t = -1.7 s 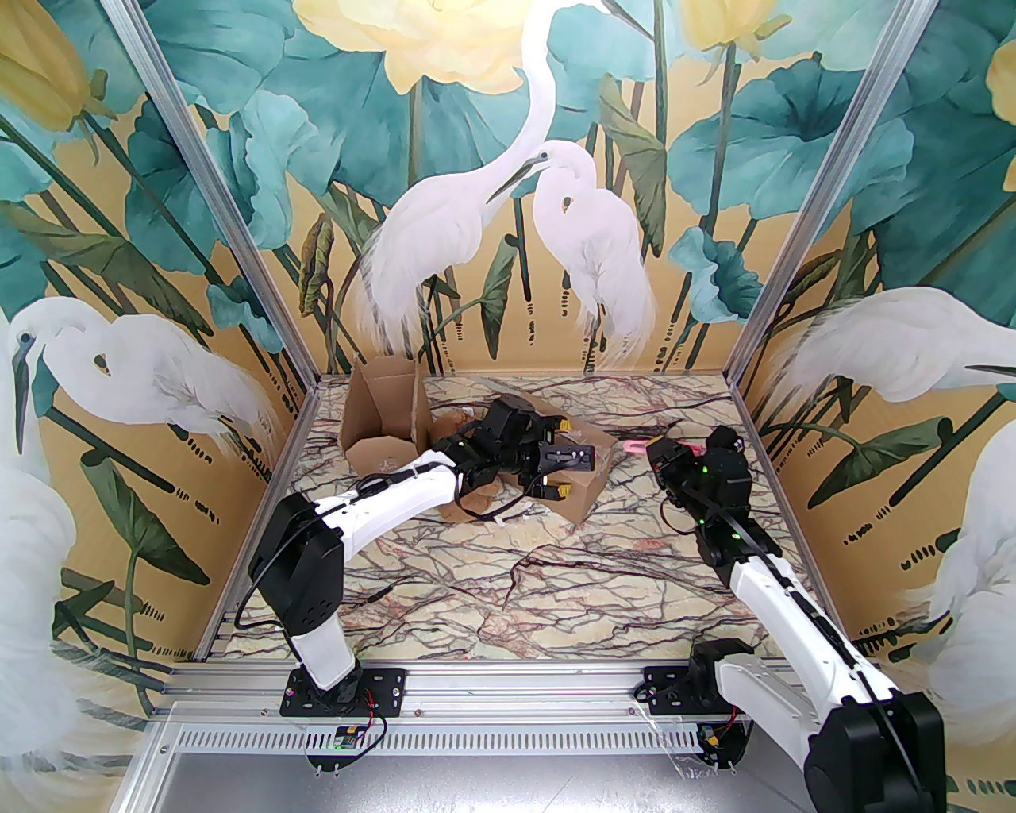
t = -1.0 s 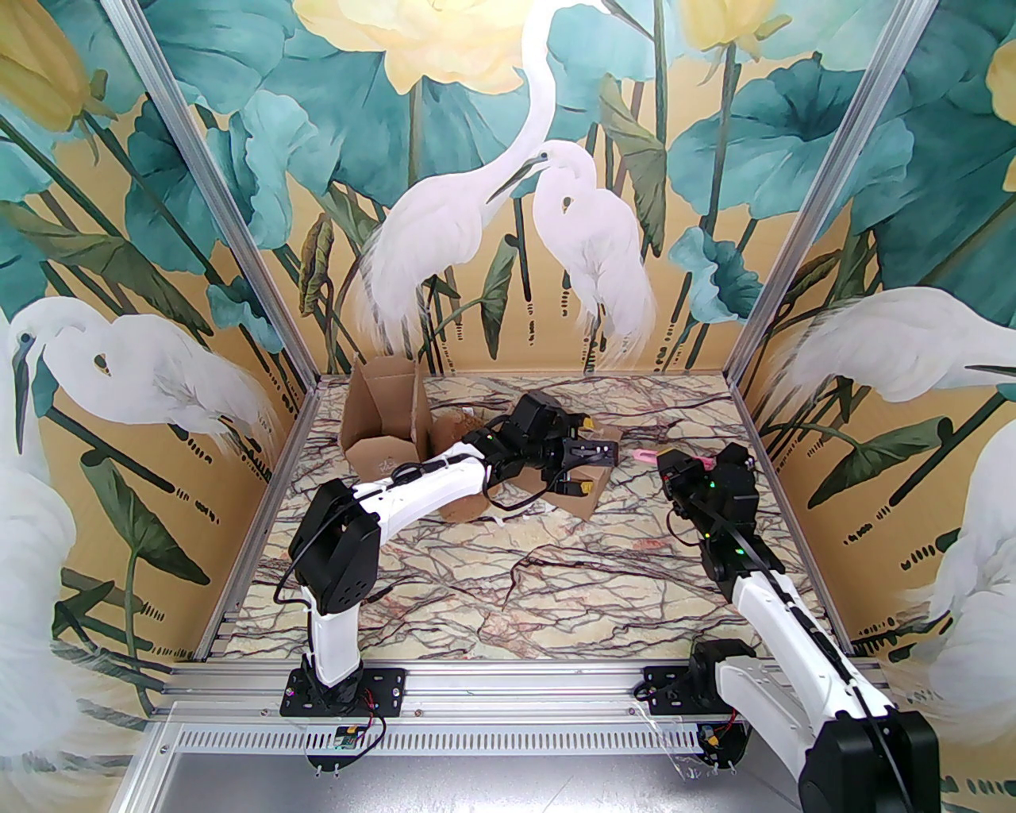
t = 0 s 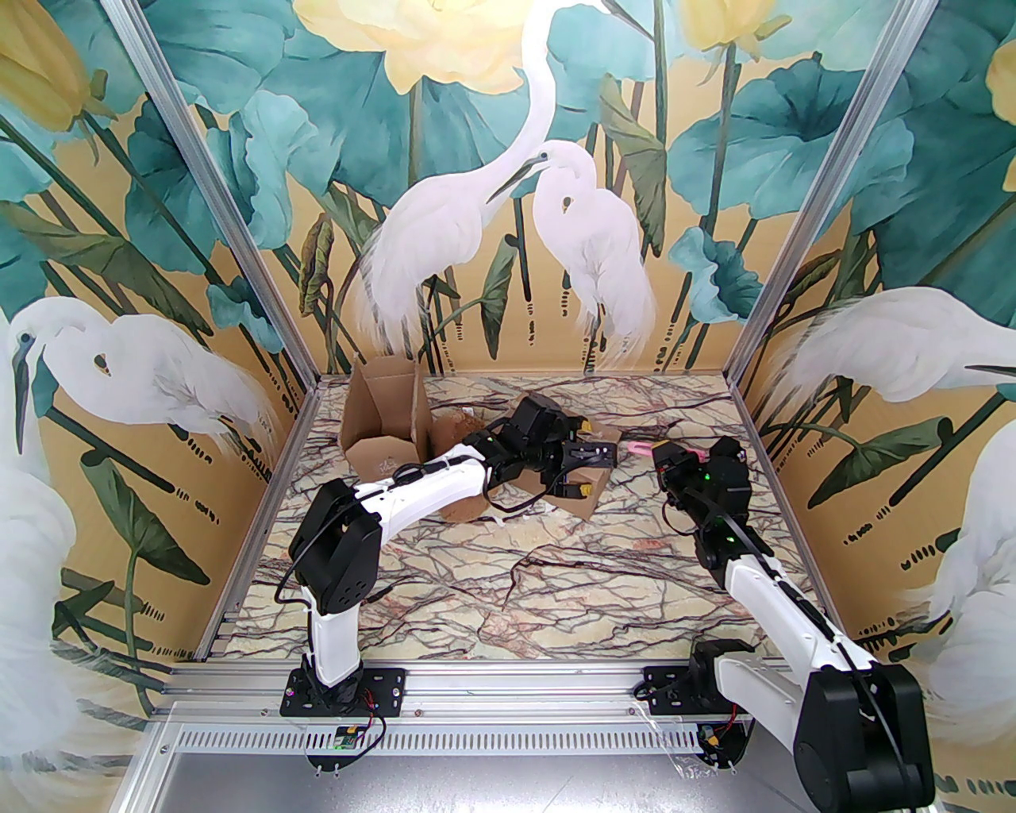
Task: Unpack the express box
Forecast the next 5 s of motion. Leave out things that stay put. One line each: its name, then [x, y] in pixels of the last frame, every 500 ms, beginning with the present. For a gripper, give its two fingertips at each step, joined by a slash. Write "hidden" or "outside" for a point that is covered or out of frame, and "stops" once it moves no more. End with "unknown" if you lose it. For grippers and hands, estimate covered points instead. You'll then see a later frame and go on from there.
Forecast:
pink utility knife: [668, 453] [668, 451] [667, 450] [667, 449] [661, 448] [659, 449] [659, 451] [658, 453] [656, 454] [652, 454] [648, 454]

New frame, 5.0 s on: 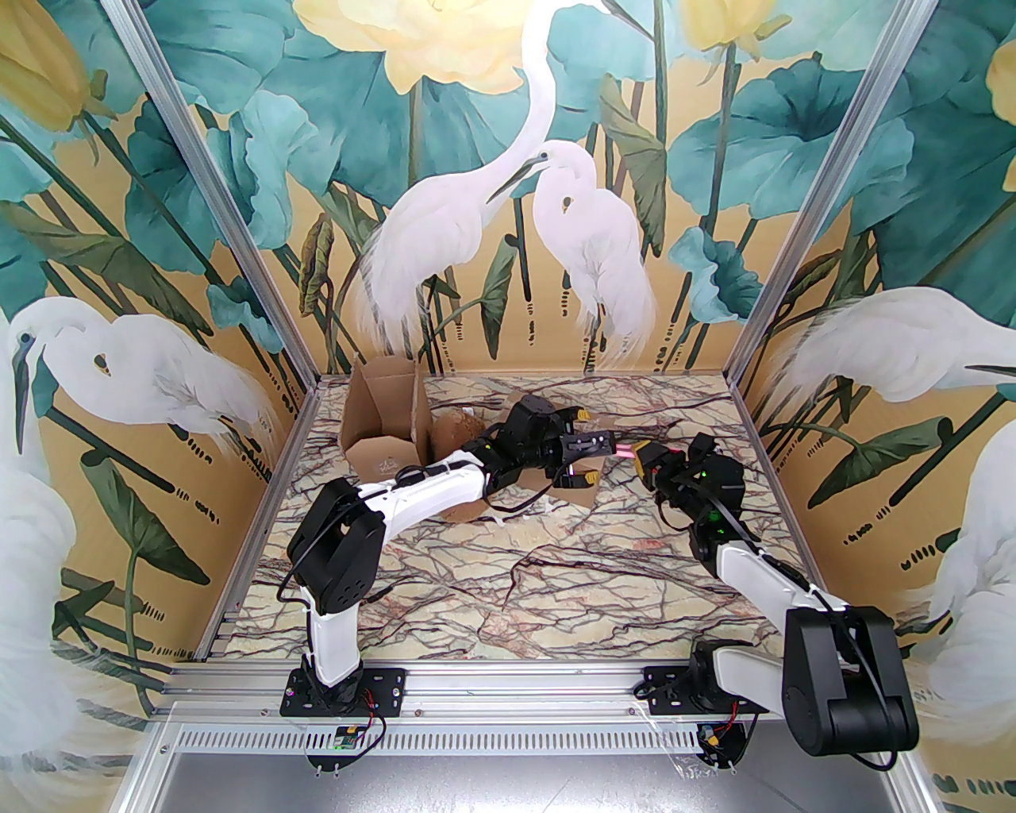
taped cardboard box: [554, 449] [561, 449] [568, 448] [570, 448] [567, 449] [567, 449] [567, 449] [567, 449] [569, 450] [577, 450] [581, 450]
pink utility knife: [648, 454] [657, 455] [667, 456] [685, 462] [694, 478] [687, 494] stops
left gripper: [589, 414]/[597, 476] [582, 420]/[591, 480] [575, 426]/[584, 484] [568, 423]/[581, 481] [554, 413]/[576, 470] [543, 410]/[570, 467] [534, 388]/[564, 422] [532, 376]/[558, 389] [539, 398]/[552, 402] [533, 421]/[544, 425] [536, 432]/[545, 437]
right gripper: [637, 459]/[641, 449] [647, 460]/[652, 449] [657, 460]/[662, 449] [675, 466]/[679, 456] [687, 483]/[691, 472] [679, 502]/[679, 489] [701, 504]/[691, 475] [701, 503]/[683, 466] [620, 490]/[613, 473] [603, 471]/[604, 460] [613, 454]/[615, 443]

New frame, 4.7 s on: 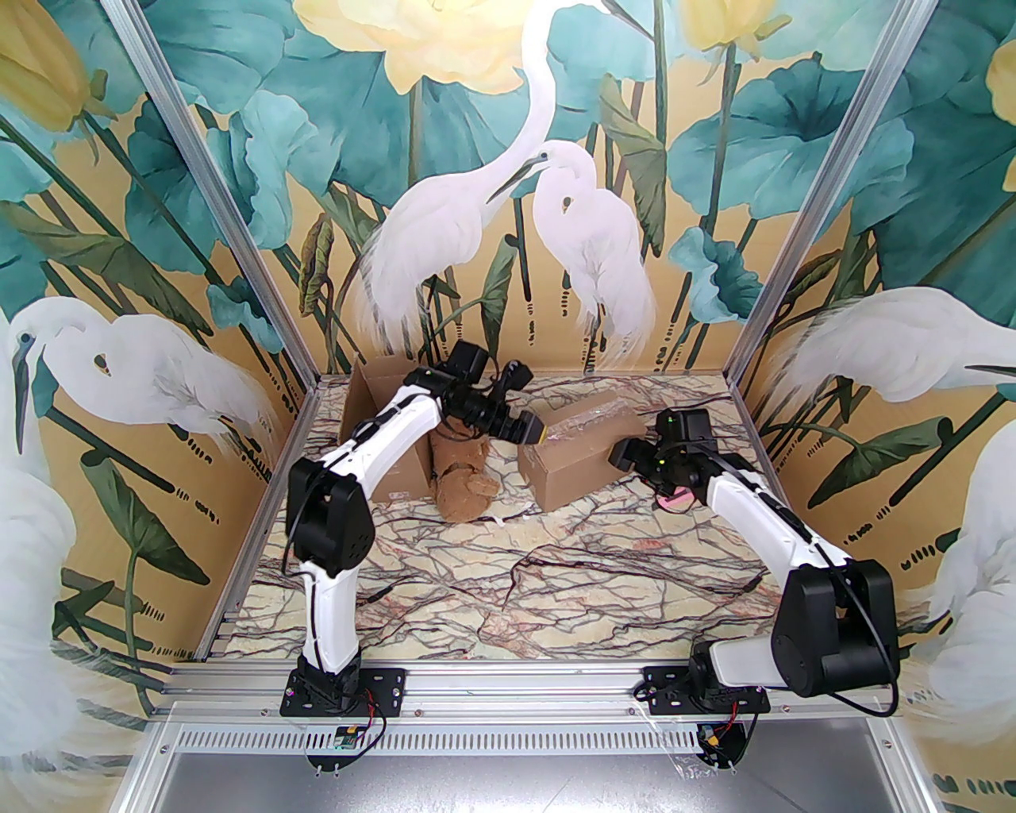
taped cardboard box: [581, 449] [581, 450] [581, 451] [577, 455] [565, 465] [557, 468] [551, 467] [543, 463] stops
left gripper: [530, 432]/[540, 437] [540, 432]/[549, 437] [550, 432]/[558, 437] [555, 437]/[563, 441] [559, 445]/[566, 448] [567, 447]/[573, 450] [558, 446]/[565, 449] [546, 439]/[553, 442] [537, 433]/[544, 436] [535, 432]/[542, 436] [540, 441]/[546, 445]
right gripper: [613, 460]/[614, 449] [613, 449]/[616, 439] [614, 437]/[617, 429] [608, 428]/[611, 421] [592, 425]/[595, 419] [582, 428]/[585, 422] [577, 429]/[580, 422] stops

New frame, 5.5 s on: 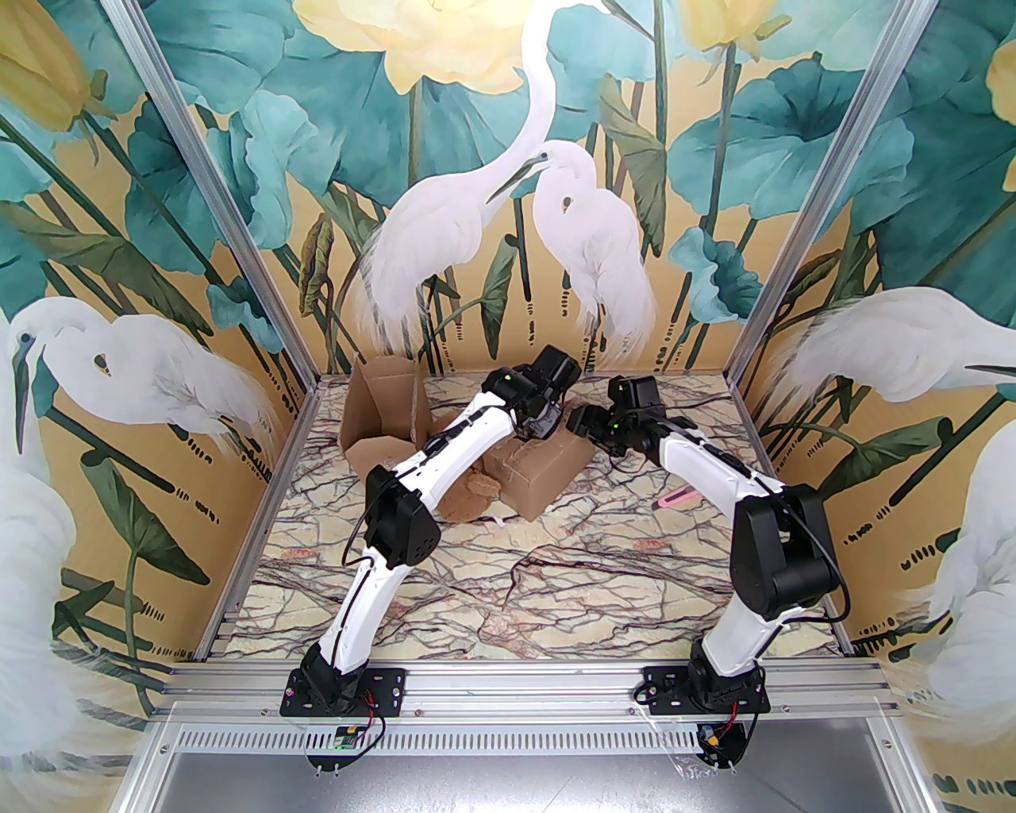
taped cardboard box: [538, 456] [540, 456] [543, 458] [546, 461] [549, 464] [550, 465] [550, 464] [557, 457] [568, 448] stops
grey and white plush dog: hidden [540, 446] [542, 449] [544, 453] [546, 456] [546, 456] [545, 455] [553, 450] [564, 443] stops
left gripper: [535, 433]/[541, 437] [529, 411]/[535, 414] [524, 411]/[530, 415] [519, 411]/[524, 415] [514, 411]/[519, 416] [513, 411]/[518, 416] [512, 411]/[516, 416] [518, 410]/[523, 415] [531, 408]/[536, 413] stops
right gripper: [568, 426]/[571, 419] [573, 429]/[576, 422] [580, 432]/[583, 425] [587, 435]/[590, 428] [594, 438]/[597, 430] [603, 452]/[606, 444] [614, 446]/[618, 438] [599, 425]/[602, 415] [563, 426]/[566, 415] [572, 422]/[575, 411] [581, 400]/[584, 389]

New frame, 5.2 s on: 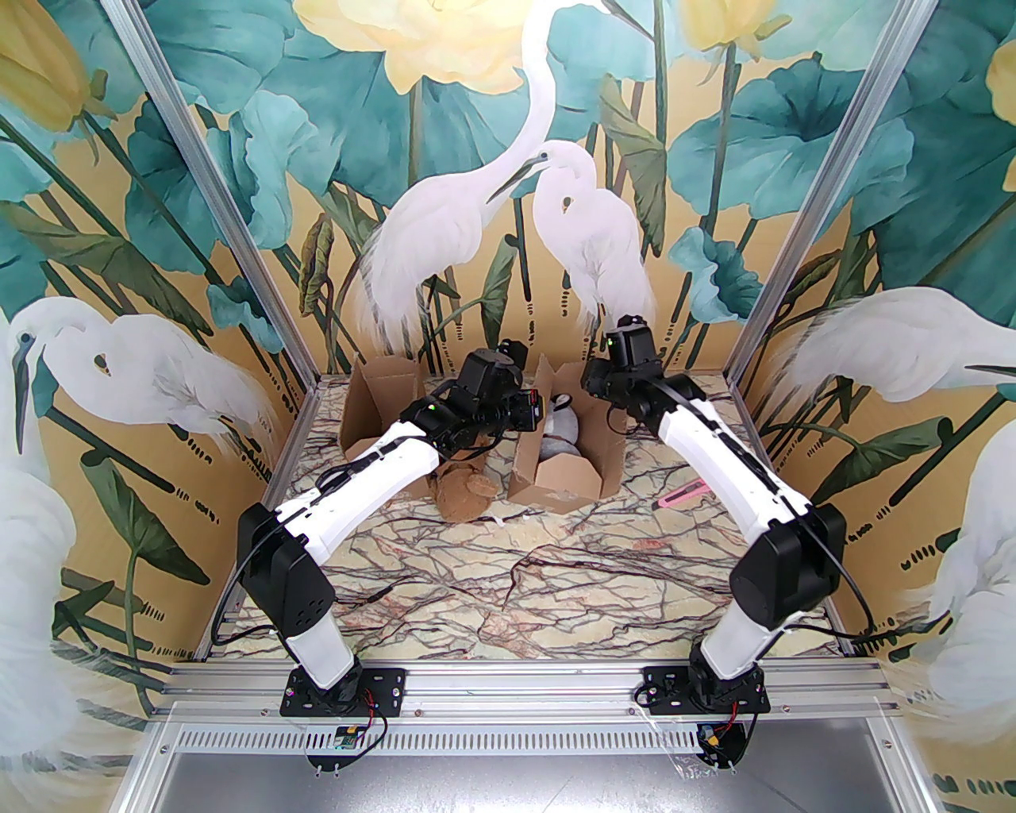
taped cardboard box: [565, 446] [564, 445] [562, 433] [560, 426] [564, 422] [578, 419] [593, 423] [599, 430] [596, 436] [592, 435] [584, 424]
grey and white plush dog: [562, 440] [559, 440] [557, 429] [556, 422] [559, 420] [574, 419] [587, 426] [592, 433] [588, 440] [585, 440] [587, 426]
right gripper: [584, 387]/[587, 378] [578, 395]/[581, 384] [565, 433]/[568, 422] [560, 441]/[564, 430] [564, 447]/[567, 435] [565, 439]/[570, 424] [567, 436]/[576, 409] [566, 441]/[580, 404] [564, 449]/[584, 407] [568, 450]/[584, 420] [586, 444]/[593, 424]

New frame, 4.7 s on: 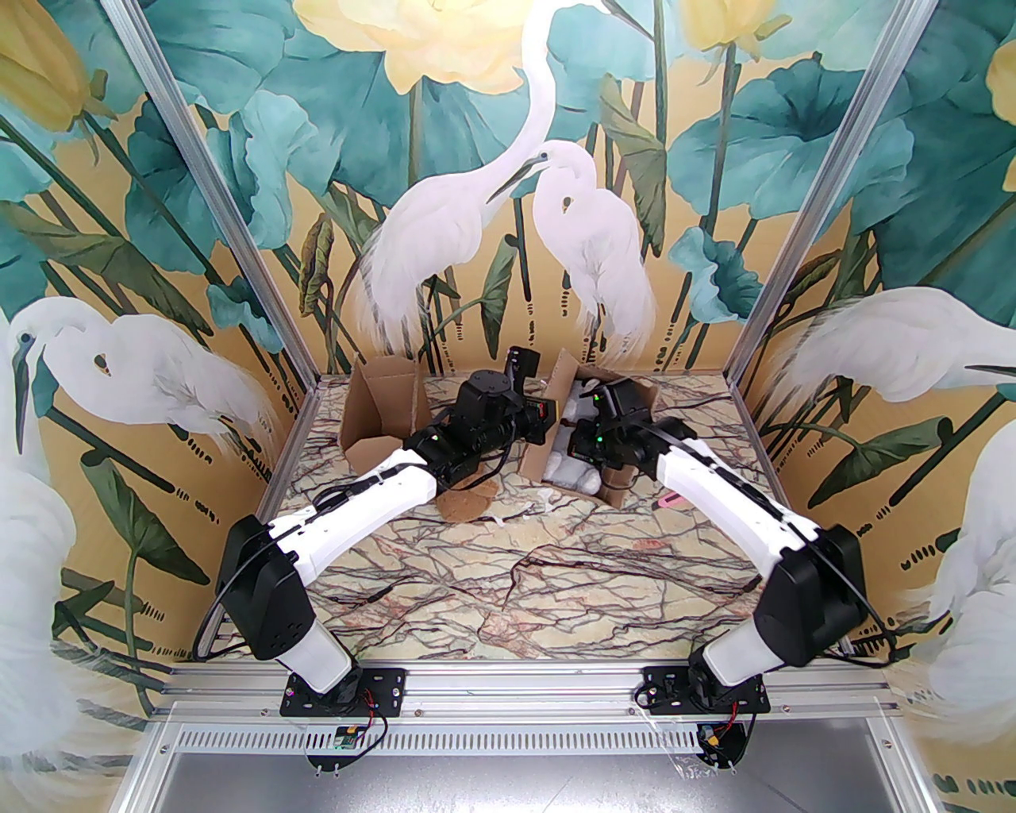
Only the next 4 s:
taped cardboard box: [591, 433] [579, 418] [557, 433] [548, 443] stops
grey and white plush dog: [584, 438] [589, 418] [656, 365] [640, 432] [622, 448] [611, 454] stops
left gripper: [548, 410]/[552, 414] [541, 399]/[546, 403] [519, 402]/[524, 406] [510, 405]/[514, 410] [512, 405]/[517, 410] [505, 388]/[515, 394] [419, 483]/[432, 487] [369, 490]/[397, 492] [339, 480]/[396, 472]
right gripper: [571, 448]/[583, 427] [595, 441]/[600, 422] [665, 403]/[667, 384] [643, 446]/[646, 429] [615, 449]/[619, 433] [616, 433]/[615, 413] [635, 491]/[636, 477] [638, 494]/[639, 481] [639, 486]/[641, 473]

